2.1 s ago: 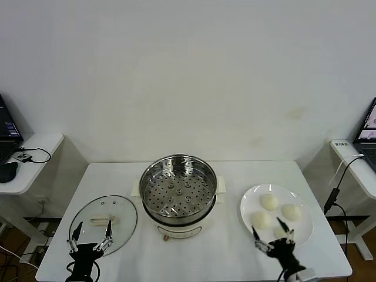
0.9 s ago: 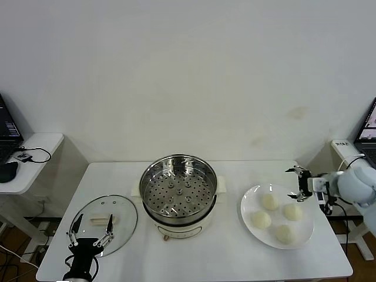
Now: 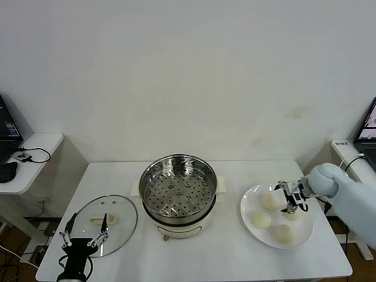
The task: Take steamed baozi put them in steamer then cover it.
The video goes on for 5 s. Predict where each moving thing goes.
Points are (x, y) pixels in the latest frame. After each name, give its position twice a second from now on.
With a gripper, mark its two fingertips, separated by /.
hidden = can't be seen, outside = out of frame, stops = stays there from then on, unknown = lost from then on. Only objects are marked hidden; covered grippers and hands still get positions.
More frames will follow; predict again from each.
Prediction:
white baozi: (270, 202) (270, 202) (267, 188) (264, 173) (249, 165) (216, 167) (182, 168) (175, 171) stops
robot's left gripper: (75, 215)/(105, 215) (73, 216)/(103, 216) (74, 216)/(103, 216) (75, 214)/(105, 214) (76, 212)/(105, 213) (70, 212)/(99, 212) (68, 212)/(98, 212) (68, 211)/(98, 211) (67, 211)/(97, 211) (68, 207)/(99, 208) (70, 207)/(101, 208)
robot's right gripper: (272, 192)/(277, 212) (268, 193)/(272, 211) (269, 195)/(273, 209) (268, 170)/(271, 184) (225, 139)/(230, 155) (178, 152)/(188, 165) (171, 165)/(184, 173) (170, 168)/(184, 175) (172, 156)/(190, 168) (221, 155)/(233, 176) (261, 179)/(270, 202)

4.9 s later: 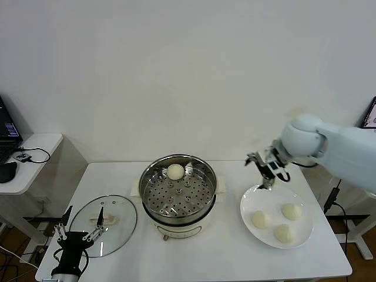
white baozi: (261, 220) (261, 220) (261, 220) (261, 220) (260, 212) (257, 191) (222, 160) (178, 166) (159, 182) (156, 187) (156, 187)
robot's right gripper: (257, 174)/(266, 196) (268, 199)/(277, 221) (265, 210)/(273, 232) (261, 210)/(266, 230) (261, 211)/(265, 227) (254, 176)/(257, 192) (213, 149)/(215, 166) (173, 163)/(176, 179) (157, 177)/(160, 193) (157, 177)/(160, 196) (178, 161)/(183, 183)

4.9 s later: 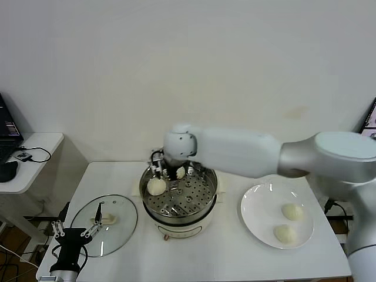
white baozi: (284, 234) (284, 234) (284, 234) (284, 234) (284, 234) (284, 234) (285, 232) (271, 200) (236, 170) (191, 172) (176, 193)
robot's left gripper: (69, 203)/(99, 204) (71, 203)/(101, 204) (75, 206)/(105, 207) (76, 208)/(105, 210) (75, 209)/(104, 210) (75, 210)/(104, 210) (75, 210)/(104, 211) (76, 207)/(105, 208) (74, 206)/(103, 207) (67, 207)/(97, 207) (65, 208)/(95, 207)
robot's right gripper: (171, 166)/(176, 187) (226, 162)/(234, 184) (274, 195)/(284, 219) (291, 220)/(301, 245) (286, 220)/(294, 244) (284, 224)/(291, 244) (285, 225)/(290, 241) (278, 197)/(282, 213) (229, 152)/(234, 168) (182, 166)/(191, 181) (170, 189)/(183, 200)

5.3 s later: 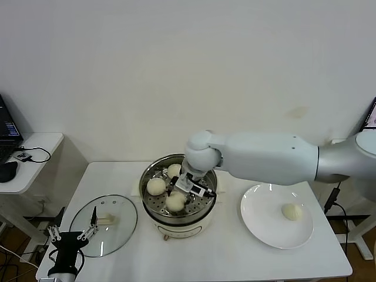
white baozi: (292, 211) (292, 211) (292, 211) (292, 211) (292, 211) (292, 211) (291, 211) (291, 209) (282, 188) (245, 170) (201, 167)
robot's right gripper: (170, 197)/(185, 207) (167, 192)/(188, 204) (200, 161)/(215, 180) (263, 170)/(271, 192) (293, 193)/(298, 215) (300, 202)/(304, 222) (293, 202)/(295, 220) (291, 203)/(294, 218) (287, 186)/(289, 199) (243, 149)/(244, 164) (202, 162)/(203, 177)

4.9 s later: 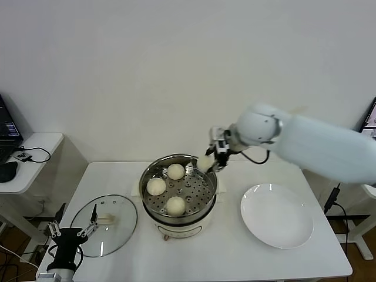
white baozi: (205, 163) (191, 180) (193, 185) stops
robot's left gripper: (65, 204)/(95, 205) (64, 204)/(94, 204) (65, 205)/(95, 204) (63, 203)/(93, 203) (60, 204)/(90, 203) (50, 203)/(81, 206) (64, 212)/(80, 225) (89, 213)/(95, 228) (97, 203)/(102, 218) (96, 197)/(102, 212) (99, 199)/(102, 208)
robot's right gripper: (207, 158)/(208, 173) (192, 175)/(193, 190) (195, 178)/(196, 193) (194, 164)/(194, 187) (210, 143)/(199, 165) (248, 152)/(228, 166) (297, 177)/(272, 182) (307, 188)/(280, 191) (302, 195)/(276, 199) (299, 199)/(273, 203) (297, 200)/(271, 204)

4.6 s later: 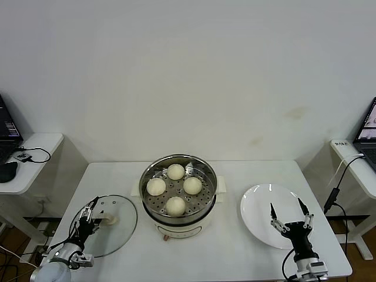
glass lid with cream handle: (103, 226) (98, 223) (87, 215) (83, 194) (113, 182) (144, 179) (169, 179) (176, 181) (179, 184) stops
robot's left gripper: (97, 197)/(102, 211) (99, 200)/(102, 207) (87, 196)/(88, 198) (70, 171)/(71, 173) (107, 158)/(107, 160) (144, 154)/(145, 156) (169, 153)/(169, 155) (175, 156)/(175, 157) (177, 161)/(177, 162) (178, 161)/(179, 163) (177, 157)/(179, 169)
robot's right gripper: (298, 199)/(272, 203) (297, 200)/(271, 204) (295, 201)/(269, 205) (291, 203)/(266, 208) (285, 205)/(260, 210) (281, 206)/(256, 211) (279, 207)/(255, 213) (278, 209)/(253, 215) (277, 210)/(253, 216) (275, 210)/(251, 217) (272, 211)/(249, 217)

